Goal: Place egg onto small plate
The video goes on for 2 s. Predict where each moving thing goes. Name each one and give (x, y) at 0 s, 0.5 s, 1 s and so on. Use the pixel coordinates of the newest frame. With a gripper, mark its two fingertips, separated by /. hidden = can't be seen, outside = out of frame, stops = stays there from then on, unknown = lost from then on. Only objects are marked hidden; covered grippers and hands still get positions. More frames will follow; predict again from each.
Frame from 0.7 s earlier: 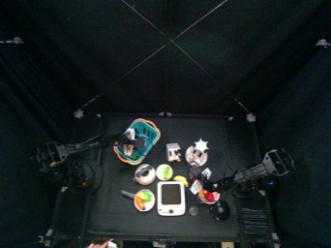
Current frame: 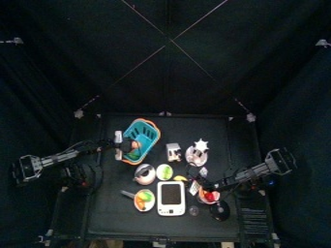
egg: (135, 144) (143, 156) (156, 166) (167, 173) (165, 177)
green toy vegetable: (166, 172) (166, 172) (166, 172) hidden (188, 166)
left gripper: (138, 141)/(137, 149) (145, 152)/(143, 160) (157, 162)/(155, 170) (165, 168)/(164, 177) (159, 168)/(158, 179)
right gripper: (186, 176)/(190, 170) (175, 176)/(178, 169) (168, 176)/(172, 169) (172, 177)/(175, 171) (176, 179)/(179, 174)

